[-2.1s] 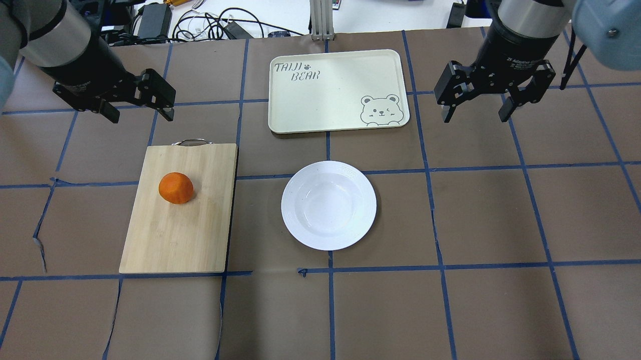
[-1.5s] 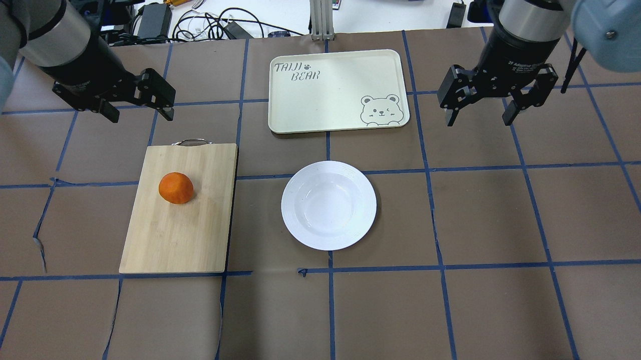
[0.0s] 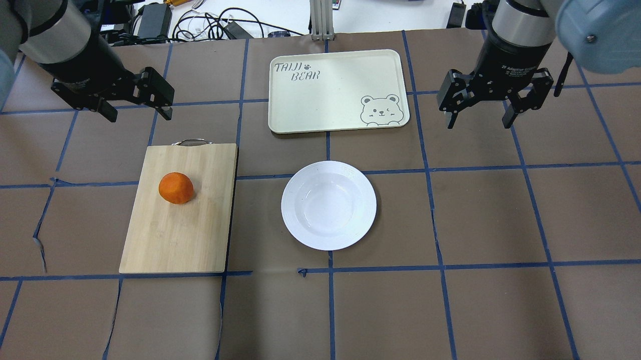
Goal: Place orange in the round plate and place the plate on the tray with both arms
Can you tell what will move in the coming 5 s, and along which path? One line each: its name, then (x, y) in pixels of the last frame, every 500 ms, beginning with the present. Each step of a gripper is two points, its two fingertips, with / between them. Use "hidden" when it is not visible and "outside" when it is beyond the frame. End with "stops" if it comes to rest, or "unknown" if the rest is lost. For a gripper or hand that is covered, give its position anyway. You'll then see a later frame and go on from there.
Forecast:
orange: (176, 188) (176, 188) (176, 188) (176, 188) (176, 188) (176, 188) (176, 188) (176, 188) (206, 188) (257, 189) (307, 190)
robot's left gripper: (117, 119)/(167, 117) (113, 103)/(164, 100) (113, 101)/(164, 98) (115, 104)/(165, 102) (126, 125)/(171, 124) (138, 161)/(177, 161) (153, 179)/(189, 180) (162, 188)/(192, 188) (176, 177)/(203, 177) (244, 176)/(272, 172) (304, 196)/(331, 189)

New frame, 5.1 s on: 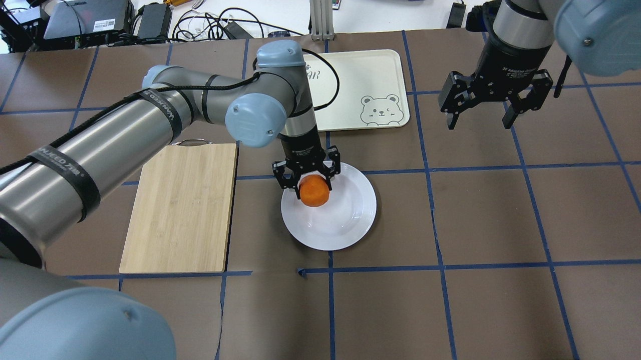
orange: (314, 190) (324, 205) (324, 205) (324, 205) (324, 205) (324, 205) (323, 205) (318, 204) (312, 193) (308, 168) (314, 123)
white round plate: (329, 205) (329, 205) (329, 205) (329, 205) (329, 205) (329, 205) (328, 205) (326, 205) (326, 197) (322, 173) (326, 128)
robot's left gripper: (307, 199)/(334, 191) (310, 201)/(343, 190) (277, 148)/(314, 133) (222, 98)/(266, 90) (201, 96)/(248, 95) (175, 108)/(222, 106) (169, 122)/(217, 120) stops
robot's right gripper: (453, 125)/(503, 125) (453, 126)/(504, 126) (452, 129)/(499, 130) (411, 151)/(448, 155) (382, 170)/(412, 176) (356, 183)/(385, 189) (346, 188)/(373, 192) (353, 193)/(361, 194) (355, 191)/(357, 191) (350, 169)/(352, 169) (355, 125)/(357, 126)

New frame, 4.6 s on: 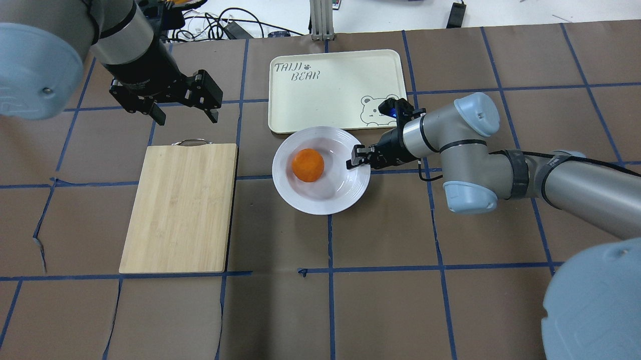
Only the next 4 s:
orange: (307, 165) (317, 106) (316, 95) (314, 89) stops
white round plate: (322, 170) (328, 111) (328, 99) (328, 93) stops
robot's right gripper: (351, 160)/(353, 160) (356, 111)/(358, 111) (356, 83)/(358, 84) (358, 84)/(360, 86) (353, 79)/(371, 89) (368, 71)/(395, 81) (396, 75)/(432, 84) (432, 94)/(480, 101) (442, 116)/(493, 125)

